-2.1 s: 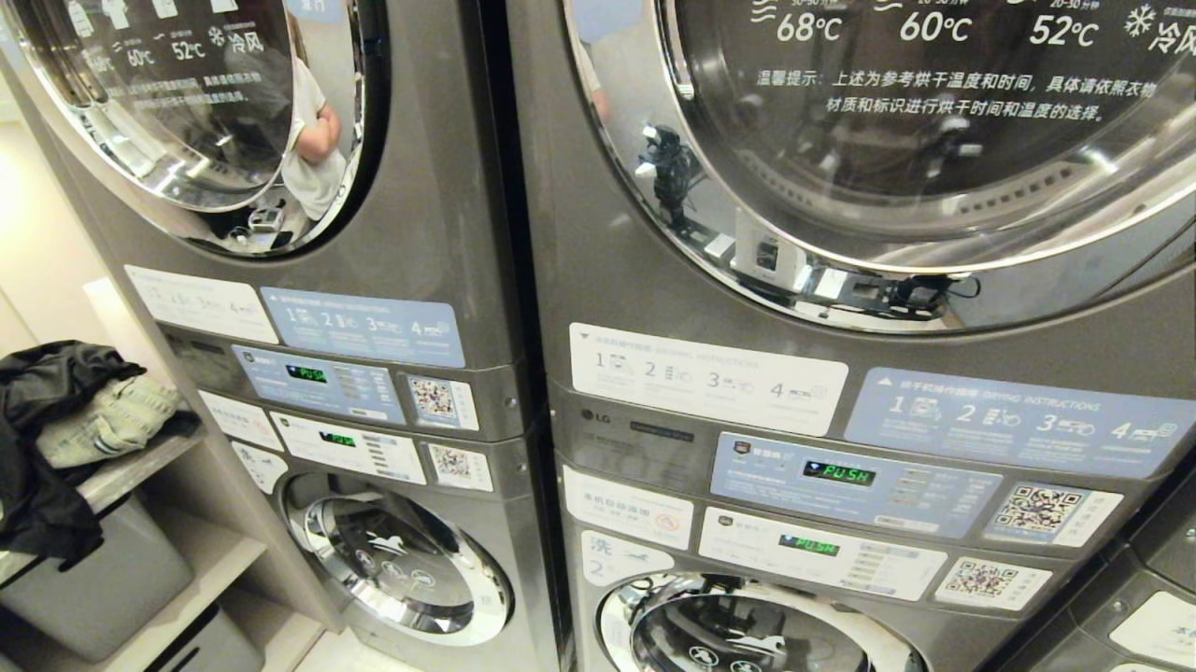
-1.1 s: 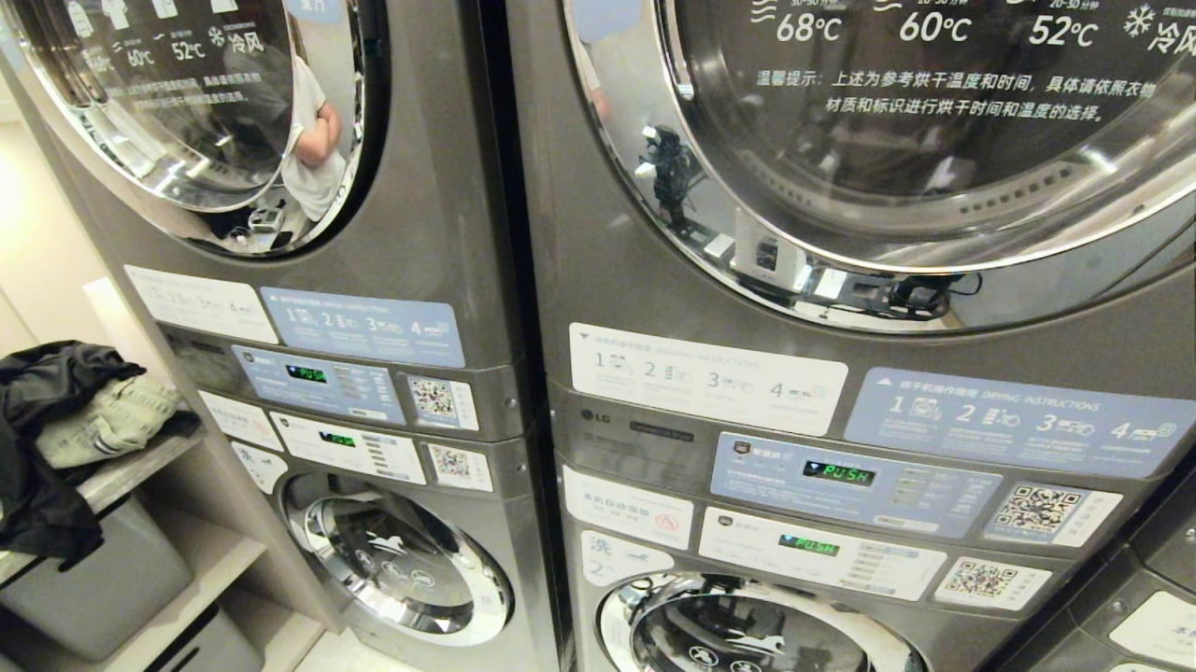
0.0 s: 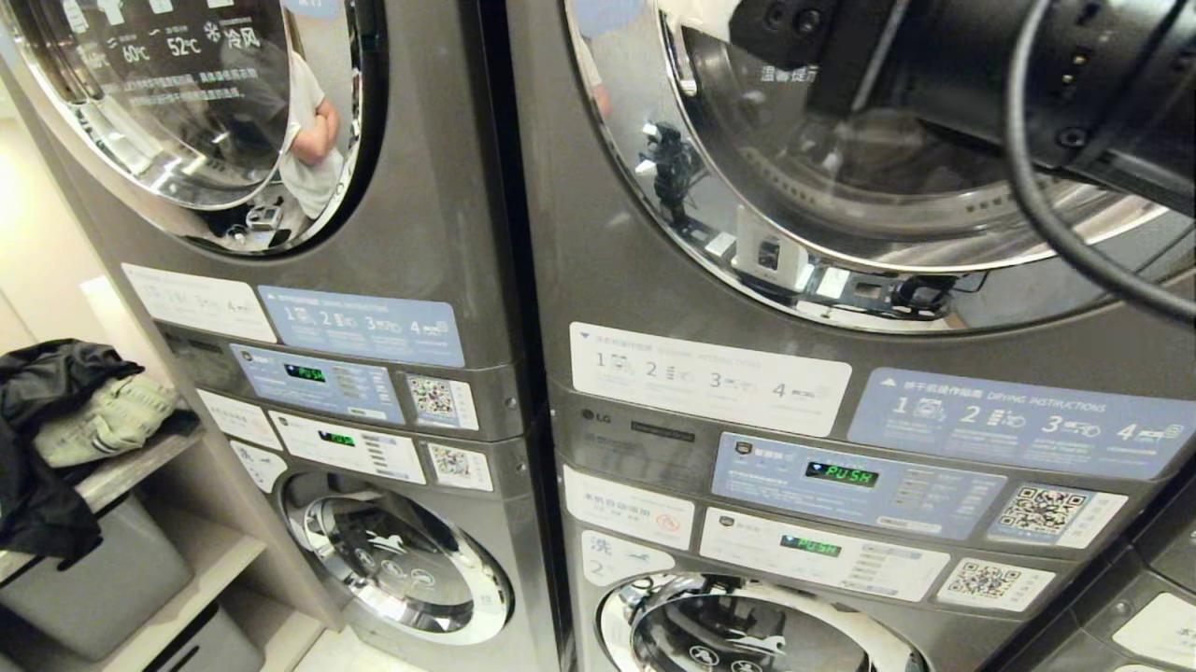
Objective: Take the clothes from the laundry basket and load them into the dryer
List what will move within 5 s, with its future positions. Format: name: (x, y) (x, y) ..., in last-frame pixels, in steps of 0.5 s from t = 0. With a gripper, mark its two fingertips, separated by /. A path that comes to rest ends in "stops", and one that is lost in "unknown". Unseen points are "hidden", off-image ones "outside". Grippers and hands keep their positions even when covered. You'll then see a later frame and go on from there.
round chrome dryer door: (916, 123) (916, 123) (916, 123) (913, 126) (904, 134) (897, 152) (903, 173) (918, 196) (936, 217) (964, 234) (991, 250)
robot's right gripper: outside outside (555, 38)/(664, 23) (525, 79)/(628, 55) (496, 73)/(590, 47) (538, 87)/(605, 50) (723, 105)/(692, 41) outside outside outside outside

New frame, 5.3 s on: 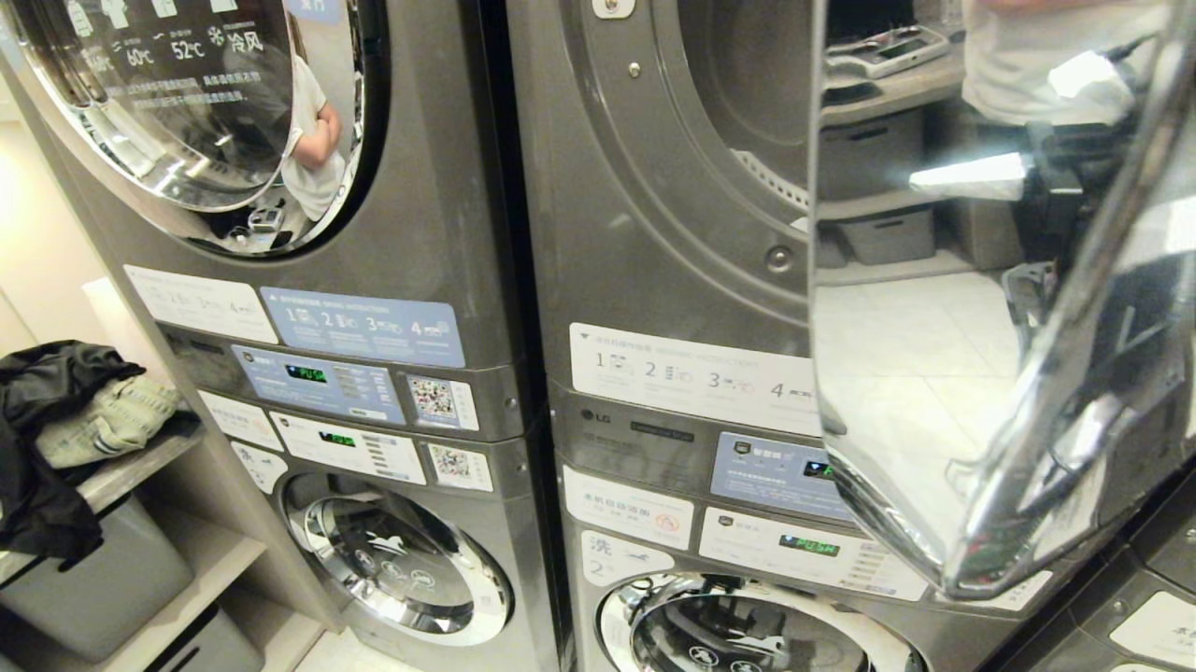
round chrome dryer door: (1009, 261) (1007, 261) (1007, 261) (996, 248) (955, 208) (920, 172) (844, 170) (669, 162) (672, 147) (681, 131) (685, 131)

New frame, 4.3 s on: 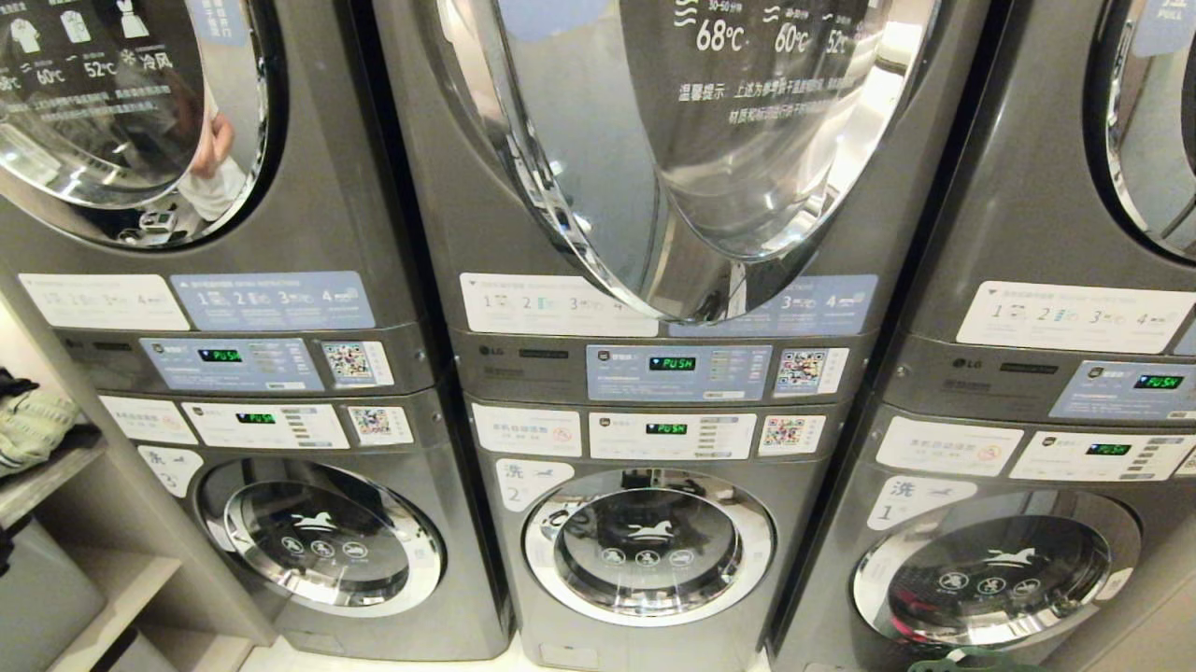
round chrome dryer door: (680, 131) (684, 131) (686, 131) (686, 131) (760, 134) (899, 140) (1038, 147) (1086, 133) (1081, 117) (1082, 125) (1082, 130)
robot's left gripper: outside outside (69, 414)/(72, 415) (359, 176)/(361, 176) (512, 132)/(515, 132) (829, 6)/(841, 3) outside (277, 327)/(280, 327) (157, 655)/(162, 656) outside outside

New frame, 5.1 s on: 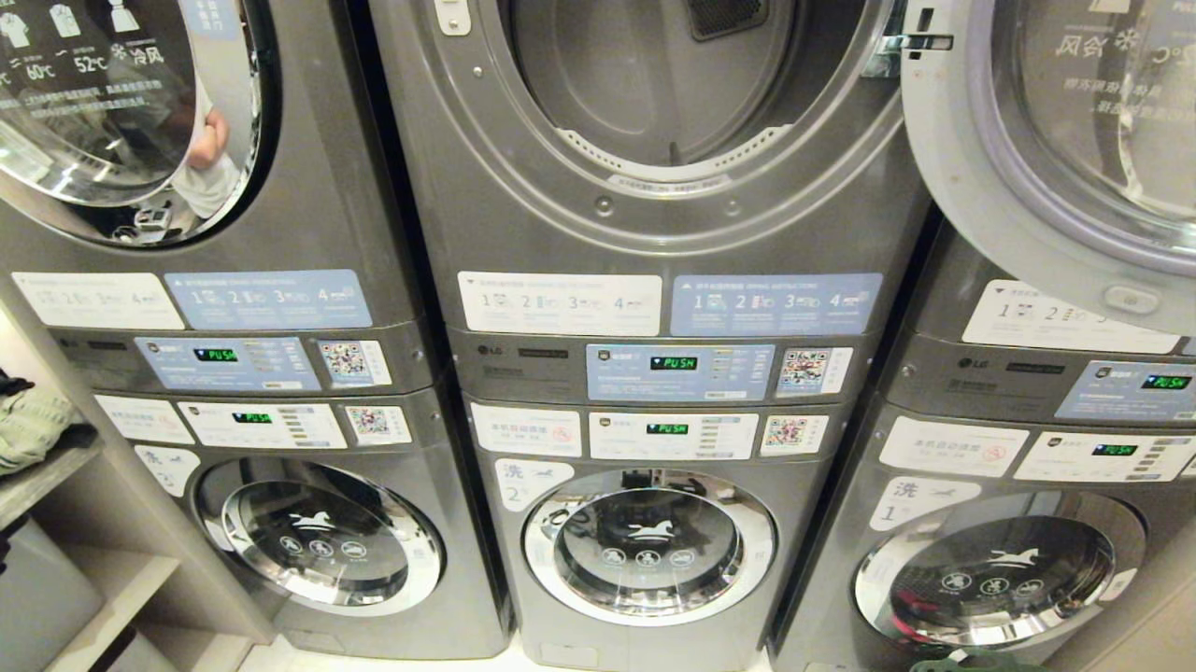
round chrome dryer door: (1082, 131) (1082, 131) (1082, 131) (1082, 131) (1079, 131) (1058, 135) (1011, 138) (955, 138) (900, 138) (857, 137) (841, 136)

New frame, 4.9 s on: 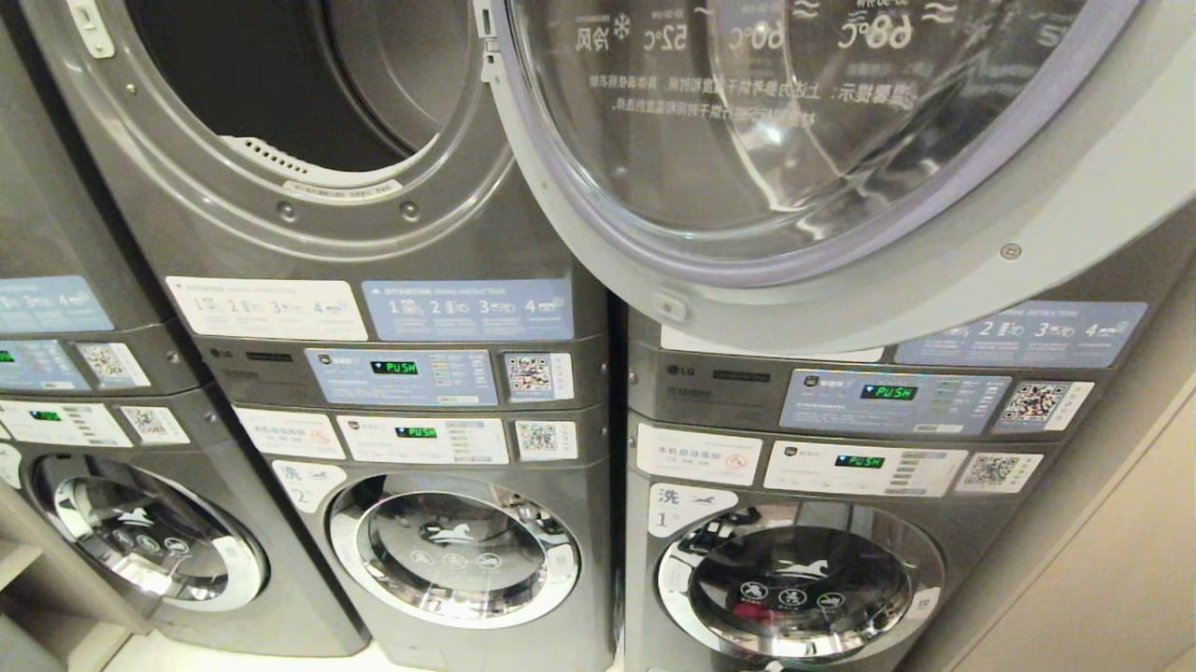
round chrome dryer door: (841, 136) (841, 133) (841, 129) (841, 124) (842, 119) (843, 115) (845, 108) (846, 101) (848, 93) (851, 82) (837, 67)

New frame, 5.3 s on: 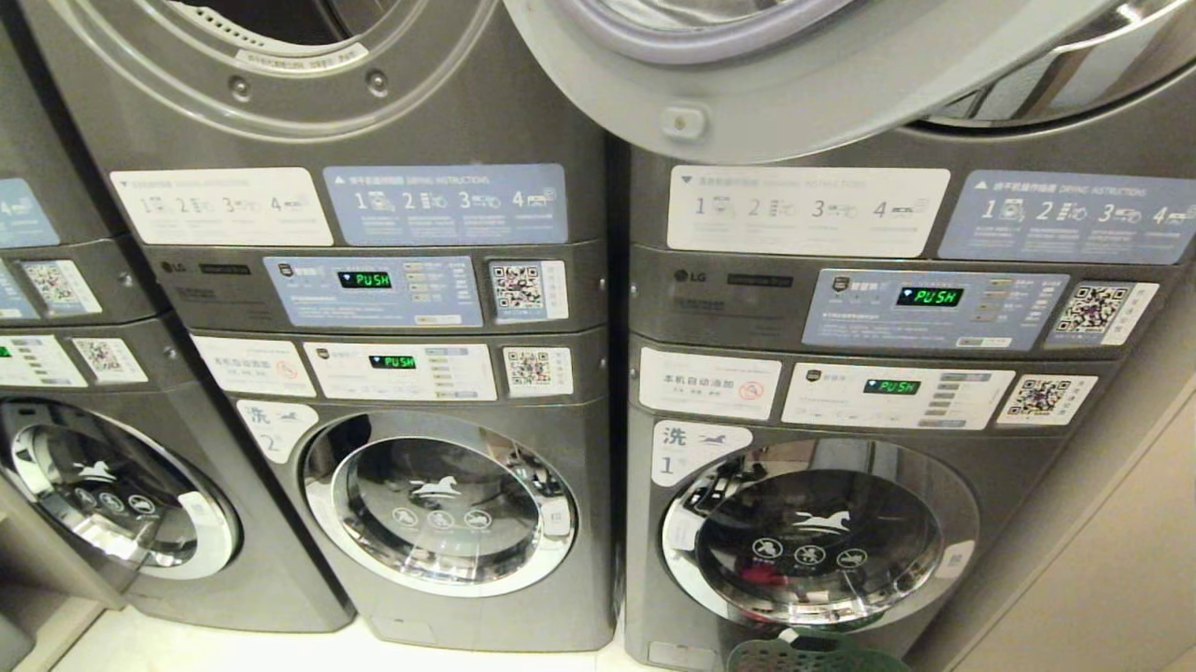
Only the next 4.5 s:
round chrome dryer door: (822, 56) (744, 35) hidden hidden hidden hidden hidden hidden hidden hidden

